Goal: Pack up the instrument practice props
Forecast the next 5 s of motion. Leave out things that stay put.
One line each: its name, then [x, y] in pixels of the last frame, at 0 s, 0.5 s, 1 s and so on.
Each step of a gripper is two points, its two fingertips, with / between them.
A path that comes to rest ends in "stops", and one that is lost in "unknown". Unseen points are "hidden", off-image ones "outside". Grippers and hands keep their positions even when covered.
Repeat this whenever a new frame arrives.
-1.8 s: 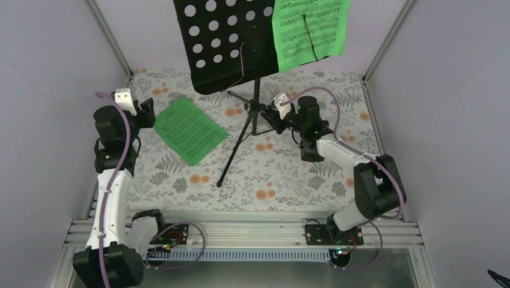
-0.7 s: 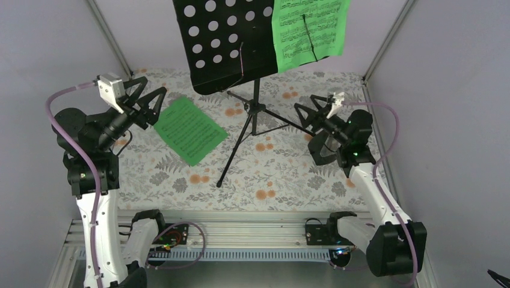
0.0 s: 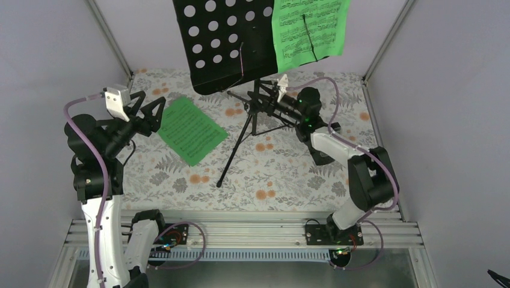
black perforated music stand: [251, 62] [253, 59] [283, 53] [289, 52] stops
green sheet of music: [310, 30] [311, 29] [342, 28] [350, 28] [351, 29] [351, 29] [351, 29] [351, 28] [351, 28] [350, 27] [343, 28]
robot's left gripper: [144, 93]/[163, 98] [145, 96]/[164, 101] [144, 97]/[164, 102] [145, 99]/[165, 103] [147, 85]/[166, 90] [218, 70]/[232, 81] [291, 56]/[304, 71] [294, 52]/[308, 59] [309, 51]/[319, 57] [315, 52]/[320, 55] [318, 55]/[318, 55]
robot's right gripper: [249, 92]/[256, 82] [248, 77]/[251, 75] [279, 67]/[283, 67] [287, 68]/[292, 69] [273, 89]/[297, 85] [335, 98]/[359, 106] [361, 64]/[386, 67] [340, 48]/[356, 45] [345, 43]/[359, 40] [344, 39]/[351, 38] [343, 37]/[344, 37]

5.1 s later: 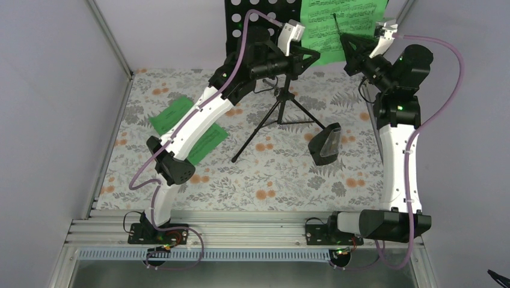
black perforated music stand: [288, 50] [280, 50] [277, 51] [277, 52] [278, 51] [279, 49] stops
green sheet of music: [341, 29] [327, 29] [324, 29] [324, 29] [325, 28] [326, 27] [327, 27] [328, 26] [327, 27] [325, 27] [323, 28]
robot's left gripper: [318, 55]/[318, 55] [297, 55]/[309, 61] [288, 48]/[301, 54] [271, 44]/[291, 54] [273, 44]/[293, 51] [274, 42]/[294, 48] [276, 45]/[297, 51] [277, 45]/[301, 49] [292, 49]/[305, 52] [298, 49]/[299, 49] [298, 53]/[299, 53]
robot's right gripper: [343, 37]/[343, 37] [344, 35]/[345, 35] [339, 39]/[342, 37] [319, 43]/[328, 38] [318, 41]/[328, 37] [321, 37]/[328, 34] [326, 36]/[327, 35] [326, 35]/[327, 35] [326, 36]/[327, 36] [323, 39]/[330, 37] [319, 41]/[333, 36]

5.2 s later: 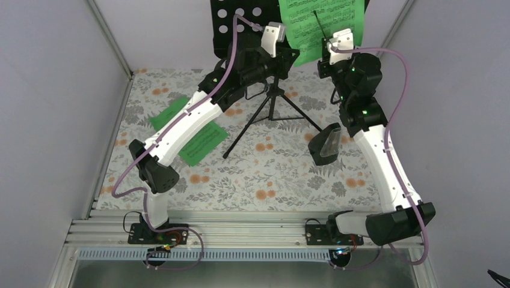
green sheet of music: [323, 28] [313, 30] [303, 39] [280, 82] [245, 123] [224, 143] [207, 146] [188, 143] [182, 143] stops
robot's left gripper: [298, 53]/[299, 53] [293, 61]/[294, 61] [281, 73]/[281, 74] [257, 117]/[257, 117] [226, 143]/[226, 143] [194, 146]/[194, 146] [174, 147]/[174, 146] [157, 146]/[157, 145] [155, 147]/[156, 147] [148, 145]/[160, 134] [139, 132]/[160, 124]
robot's right gripper: [324, 40]/[332, 37] [331, 35]/[332, 34] [334, 33]/[335, 33] [333, 33]/[336, 33] [319, 36]/[352, 34] [328, 63]/[362, 62] [325, 89]/[357, 87] [314, 100]/[343, 96] [300, 104]/[324, 101] [291, 106]/[310, 104] [292, 110]/[310, 109]

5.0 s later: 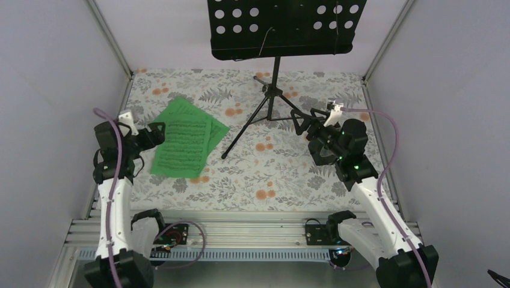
black perforated music stand: [280, 49] [280, 49] [280, 49] [281, 49] [279, 50] [261, 56] [262, 64] stops
robot's left gripper: [143, 130]/[163, 124] [207, 123]/[220, 128] [246, 108]/[256, 114] [258, 111]/[264, 114] [264, 110]/[265, 111] [254, 123]/[256, 123] [259, 137]/[262, 138] [251, 136]/[265, 139] [226, 131]/[243, 137] [237, 121]/[243, 132] [246, 111]/[250, 122]
robot's right gripper: [292, 111]/[310, 110] [289, 119]/[305, 116] [289, 127]/[306, 123] [284, 130]/[300, 124] [283, 132]/[299, 125] [284, 134]/[299, 126] [286, 135]/[302, 127] [286, 135]/[302, 129] [286, 134]/[302, 128] [284, 134]/[299, 126] [282, 133]/[296, 125]

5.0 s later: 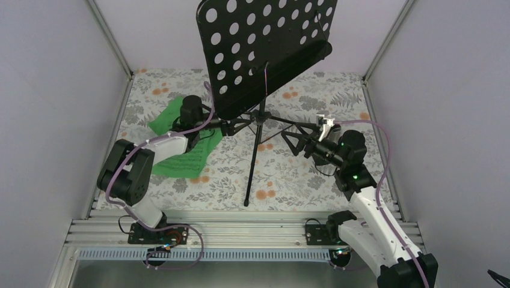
robot's left gripper: [246, 110]/[250, 122] [250, 112]/[253, 121] [253, 111]/[255, 121] [254, 113]/[256, 119] [253, 117]/[255, 118] [249, 115]/[255, 115] [238, 103]/[248, 116] [247, 112]/[252, 125] [255, 111]/[258, 120] stops

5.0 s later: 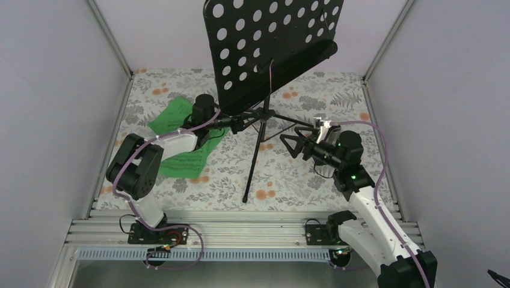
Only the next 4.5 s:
robot's left gripper: [257, 113]/[259, 117] [256, 117]/[257, 116] [251, 118]/[257, 113] [242, 98]/[252, 111] [250, 112]/[255, 125] [251, 115]/[255, 124] [252, 111]/[256, 122] [255, 115]/[257, 122] [256, 116]/[258, 122] [254, 119]/[257, 122]

